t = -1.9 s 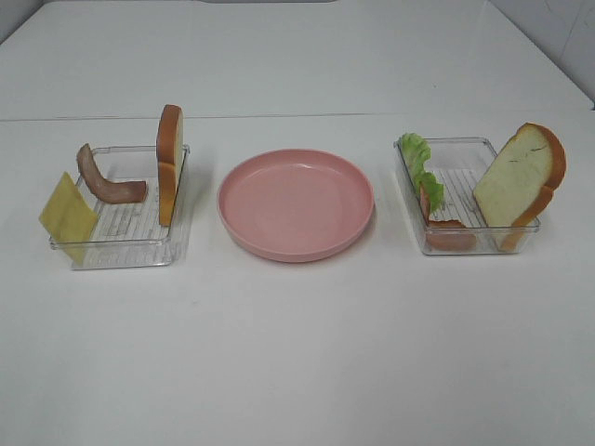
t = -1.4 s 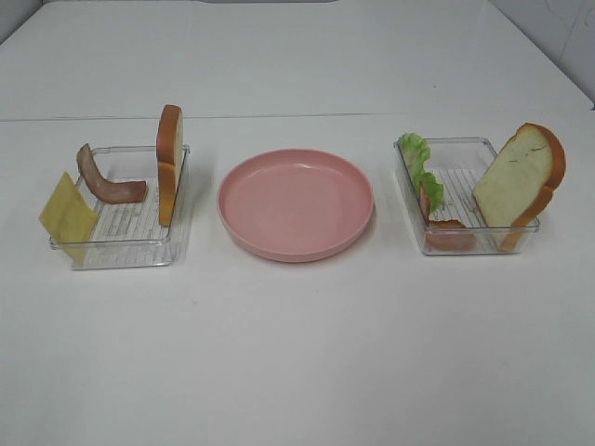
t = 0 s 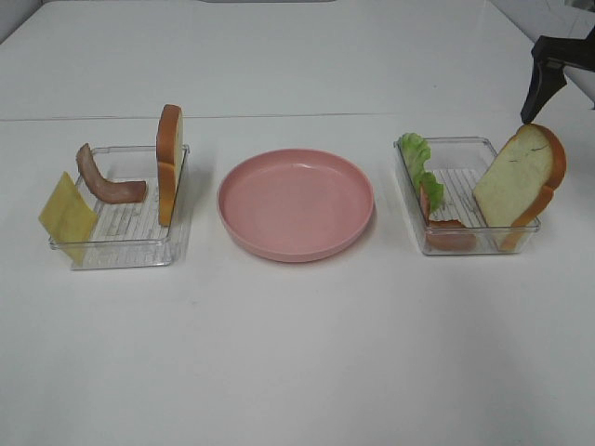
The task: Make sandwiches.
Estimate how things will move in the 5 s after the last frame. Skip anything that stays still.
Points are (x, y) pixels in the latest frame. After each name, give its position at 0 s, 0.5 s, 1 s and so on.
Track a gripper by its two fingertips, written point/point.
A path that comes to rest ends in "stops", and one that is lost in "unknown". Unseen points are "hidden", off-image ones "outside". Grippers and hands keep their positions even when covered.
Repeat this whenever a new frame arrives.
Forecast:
white bread slice: (519, 184) (519, 184) (518, 184) (506, 179) (450, 150) (394, 120) (338, 108) (297, 154) (285, 174) (285, 186) (293, 195)
right gripper: (525, 123)/(593, 139) (500, 140)/(575, 165) (506, 155)/(559, 172) (511, 162)/(536, 165) (456, 134)/(481, 136) (402, 105)/(426, 108) (346, 94)/(370, 96) (303, 139)/(324, 142) (291, 159)/(310, 162) (288, 164)/(321, 175) (296, 153)/(349, 172)

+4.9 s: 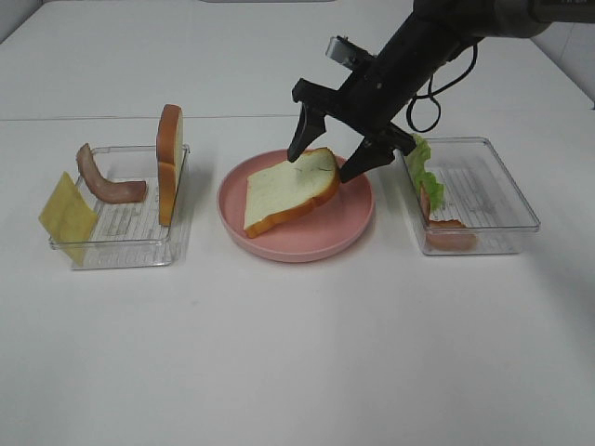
white bread slice: (291, 191) (297, 204) stops
green lettuce leaf: (420, 172) (420, 172) (420, 172) (420, 172) (420, 172) (421, 173) (421, 174) (385, 118) (305, 118) (261, 172) (281, 184)
right gripper: (291, 161)/(343, 181) (320, 122)/(377, 136) (358, 90)/(419, 94) (383, 121)/(443, 130) (397, 140)/(444, 148) (402, 151)/(428, 155) (408, 162)/(413, 162) (384, 104)/(389, 104) (305, 104)/(310, 105) (260, 157)/(270, 158) (279, 167)/(303, 166)

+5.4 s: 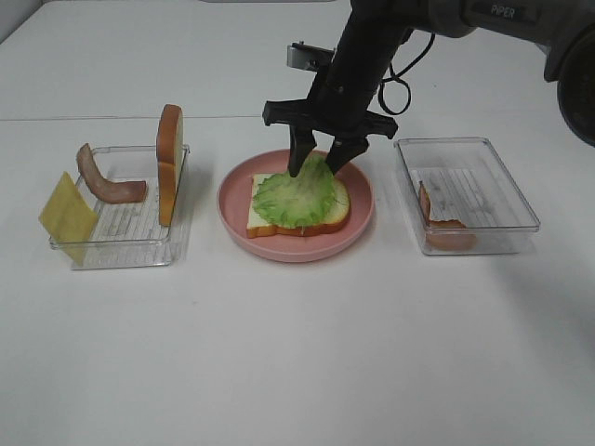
bacon strip: (443, 227) (443, 227) (443, 227) (443, 227) (443, 227) (443, 227) (443, 227) (443, 228) (374, 157) (304, 138) (261, 155)
right gripper: (294, 176)/(330, 173) (300, 143)/(361, 141) (343, 143)/(422, 143) (395, 183)/(474, 185) (385, 202)/(456, 206) (396, 209)/(446, 211) (412, 210)/(433, 211) (420, 211)/(425, 210) (373, 139)/(378, 140) (308, 112)/(313, 114) (263, 132)/(268, 134)

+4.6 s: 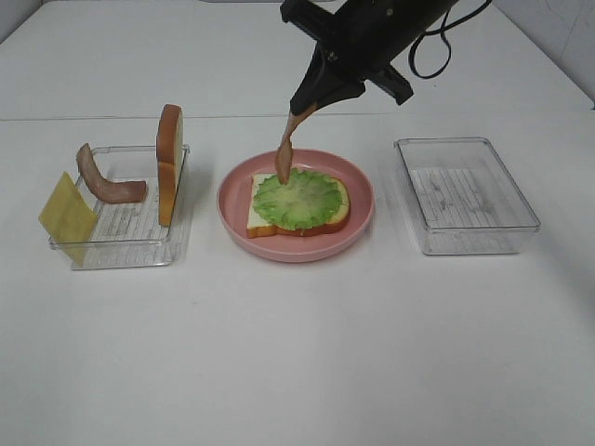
bacon strip: (290, 141) (254, 158) (250, 173) (246, 166) (241, 160) (252, 172) (270, 180) (288, 188) (298, 192) stops
right gripper: (293, 112)/(297, 114) (256, 137)/(260, 138) (252, 149)/(257, 151) (252, 145)/(256, 146) (242, 137)/(247, 138) (249, 145)/(262, 147) (264, 153)/(299, 156) (280, 161)/(336, 165) (325, 153)/(397, 156) (415, 121)/(496, 122) (464, 145)/(556, 143)

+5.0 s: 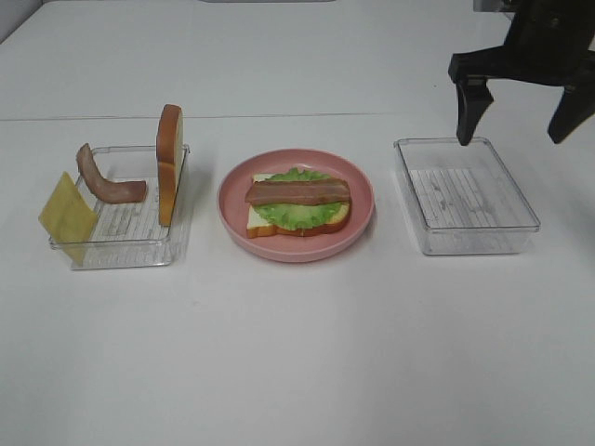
right gripper: (464, 145)/(556, 143) (551, 209)/(593, 209) outside outside outside outside outside outside outside outside outside

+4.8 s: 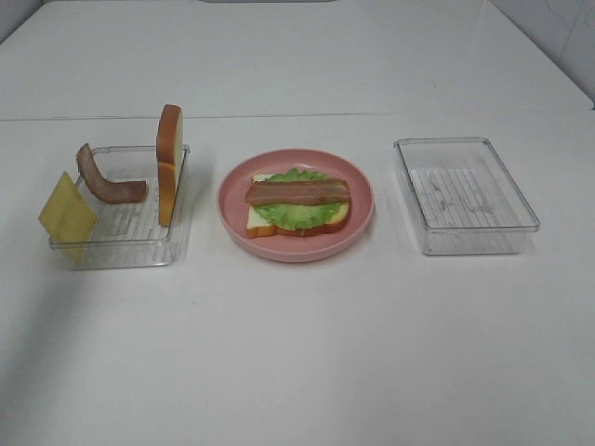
bacon strip: (105, 182) (105, 182) (105, 182) (105, 182) (105, 182) (105, 182) (105, 182) (105, 182) (104, 183) (102, 176) (92, 141)
left gripper: outside (0, 121)/(59, 121) (52, 136)/(132, 135) (35, 145)/(116, 150) (33, 154)/(109, 158) (31, 158)/(107, 162) (43, 161)/(95, 163) (54, 162)/(86, 163) (63, 162)/(83, 162) (78, 154)/(84, 154) (76, 115)/(81, 114)

